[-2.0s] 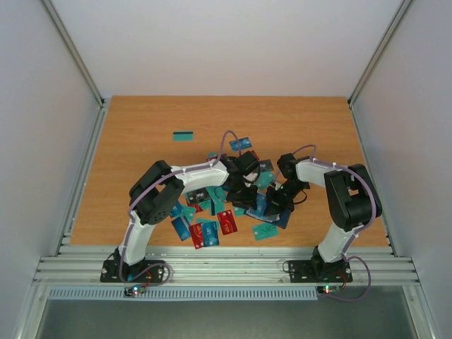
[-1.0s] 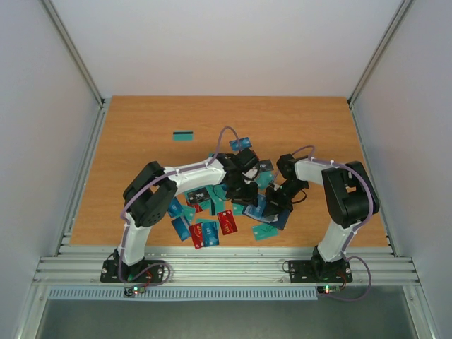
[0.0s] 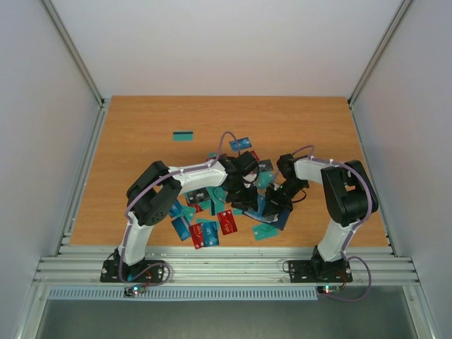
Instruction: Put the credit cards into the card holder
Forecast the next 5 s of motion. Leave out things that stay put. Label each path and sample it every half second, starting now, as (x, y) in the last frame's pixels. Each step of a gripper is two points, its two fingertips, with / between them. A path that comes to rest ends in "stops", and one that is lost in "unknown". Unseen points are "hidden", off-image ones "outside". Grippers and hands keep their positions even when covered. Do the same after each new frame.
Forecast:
dark blue card holder: (267, 212) (267, 212) (267, 212) (267, 210) (266, 201) (266, 197) stops
robot's left gripper: (248, 210)/(257, 210) (250, 209)/(258, 210) (253, 210)/(259, 210) (261, 208)/(261, 208) (265, 202)/(266, 203) (259, 199)/(262, 200) (265, 202)/(272, 204) (285, 211)/(293, 214) (264, 184)/(273, 186) (198, 217)/(214, 218) (175, 239)/(193, 234)
robot's right gripper: (263, 216)/(264, 216) (263, 215)/(264, 215) (264, 215)/(264, 215) (266, 212)/(267, 212) (286, 198)/(291, 200) (295, 198)/(301, 201) (299, 189)/(306, 193) (302, 181)/(311, 187) (300, 175)/(311, 181) (268, 204)/(277, 208) (233, 220)/(240, 221)

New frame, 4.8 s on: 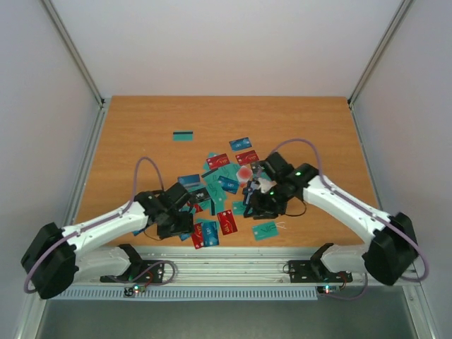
blue VIP card: (210, 234) (210, 233) (210, 233) (210, 235) (210, 236) (210, 237) (210, 237) (210, 238) (209, 238) (215, 239) (222, 239)
robot's left gripper: (176, 233)/(194, 230) (184, 239)/(199, 231) (184, 245)/(198, 236) (186, 252)/(200, 243) (194, 251)/(205, 242) (196, 249)/(203, 243) (194, 249)/(201, 243) (196, 249)/(201, 245) (194, 247)/(199, 244) (197, 245)/(201, 242) (203, 228)/(207, 226)
robot's right gripper: (244, 216)/(253, 217) (215, 220)/(216, 220) (205, 217)/(205, 217) (205, 221)/(205, 221) stops

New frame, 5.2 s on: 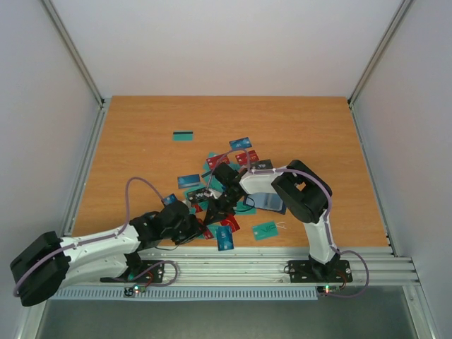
red VIP card: (203, 229) (205, 218) (228, 195) (245, 193) (261, 191) (260, 193) (261, 196) stops
robot's left gripper: (204, 229)/(205, 228) (205, 221)/(205, 221) (228, 197)/(228, 197) (258, 192)/(258, 192) (260, 191)/(260, 191) (259, 194)/(259, 194) (260, 197)/(260, 197) stops
robot's right gripper: (205, 225)/(206, 225) (205, 217)/(206, 217) (245, 182)/(247, 183) (273, 203)/(273, 204) (280, 207)/(280, 207) stops

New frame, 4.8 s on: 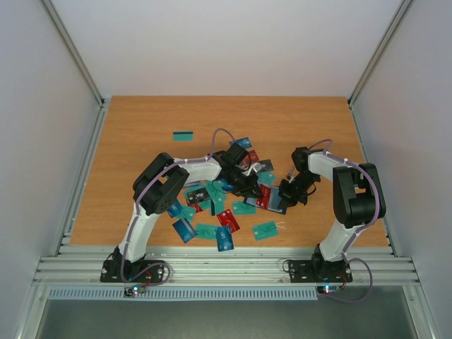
robot's right gripper: (280, 208)/(280, 208) (279, 204)/(279, 204) (281, 203)/(281, 204) (287, 203)/(287, 203) (287, 203)/(287, 204) (287, 203)/(287, 204) (288, 203)/(288, 203) (286, 205)/(288, 206) stops

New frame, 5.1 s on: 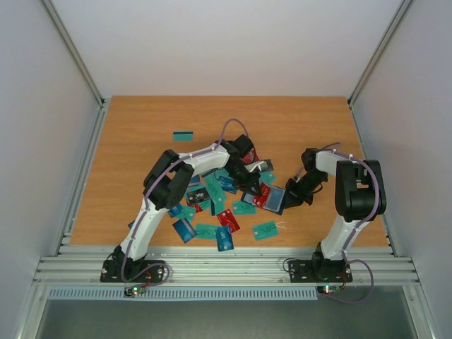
red VIP card: (261, 195) (262, 194) (263, 192) (264, 194) (267, 195) (270, 197) (272, 198) (271, 198) (270, 198) stops
robot's left gripper: (260, 196)/(260, 196) (260, 195)/(260, 195) (261, 193)/(261, 193) (263, 196)/(263, 196) (266, 198)/(266, 198) (269, 197)/(269, 197) (271, 199)/(271, 199) (272, 200)/(272, 200) (268, 199)/(274, 199) (262, 197)/(276, 198) (261, 196)/(279, 200)

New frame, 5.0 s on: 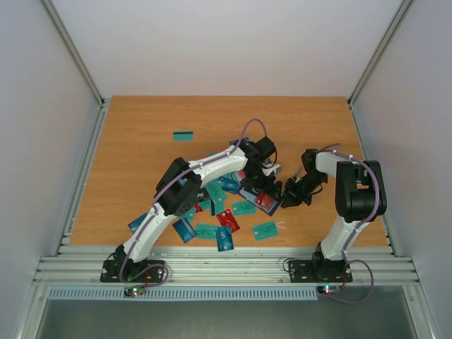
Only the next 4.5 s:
red VIP card: (266, 198) (270, 201) (272, 201) (271, 201) (271, 201) (271, 201) (272, 201) (276, 201) stops
robot's left gripper: (261, 197)/(280, 201) (265, 198)/(283, 206) (266, 202)/(287, 207) (259, 193)/(283, 198) (246, 196)/(268, 202) (245, 197)/(266, 203) (243, 199)/(265, 205) (249, 199)/(270, 204) (256, 201)/(276, 206) (269, 200)/(288, 203)
robot's right gripper: (282, 207)/(283, 207) (282, 202)/(283, 203) (285, 195)/(286, 196) (288, 192)/(289, 193) (285, 196)/(286, 197) (282, 197)/(282, 198) stops

